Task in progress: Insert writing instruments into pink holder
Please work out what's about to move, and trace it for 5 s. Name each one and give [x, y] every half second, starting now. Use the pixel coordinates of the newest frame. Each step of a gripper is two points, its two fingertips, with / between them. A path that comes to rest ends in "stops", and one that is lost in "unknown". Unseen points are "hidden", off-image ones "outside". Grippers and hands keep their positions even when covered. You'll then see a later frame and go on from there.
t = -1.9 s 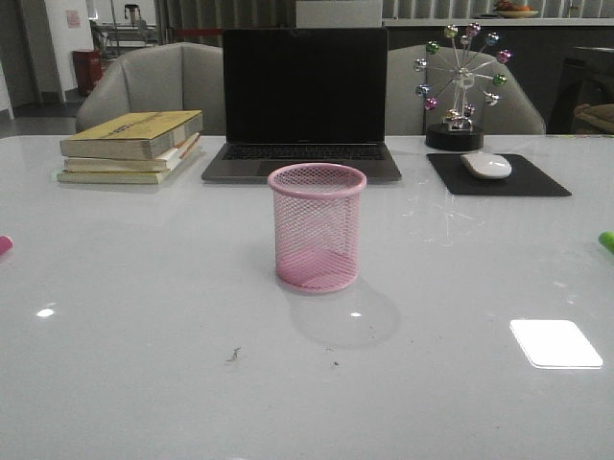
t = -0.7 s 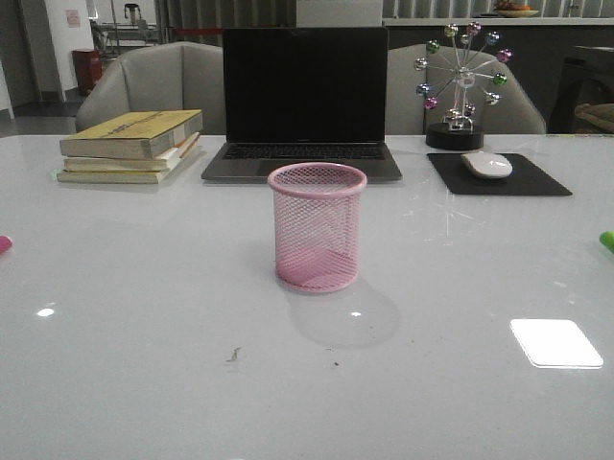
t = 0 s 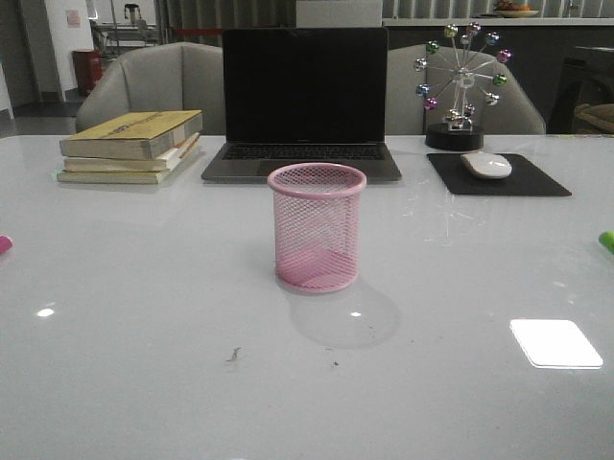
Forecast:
green highlighter pen: [608, 241] [608, 241] [608, 241] [608, 241] [608, 241] [608, 241] hidden hidden [493, 104] [374, 147] [308, 188]
robot's right gripper: outside outside outside outside outside [606, 249]/outside [612, 260]/outside [604, 189]/outside [445, 17]/[475, 18] [291, 42]/[320, 39] [272, 143]/[312, 133]

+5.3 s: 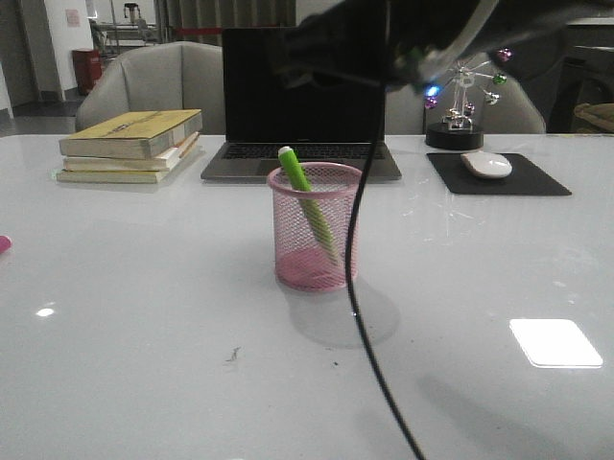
pink highlighter pen: [4, 244] [4, 244] [4, 244] [4, 244] [4, 244] [4, 244] [4, 244] hidden hidden [54, 57] [204, 54]
robot's left gripper: outside outside outside outside outside outside outside/[22, 253] outside/[18, 264] outside/[6, 232] [8, 57]/[30, 57] outside
robot's right gripper: [294, 74]/[341, 69] [579, 32]/outside outside stops

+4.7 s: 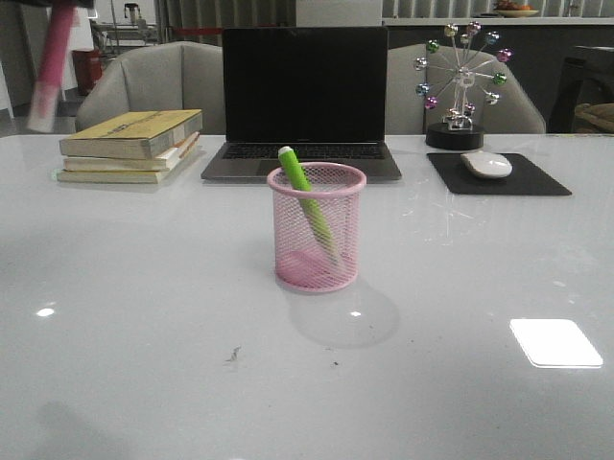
pink highlighter pen: [54, 57] [272, 64] [342, 125] [344, 195] [331, 202] [319, 210] stops
robot's left gripper: outside [311, 6]/[335, 6] [358, 88]/[380, 88] [351, 128]/[392, 129] outside outside outside outside outside outside outside

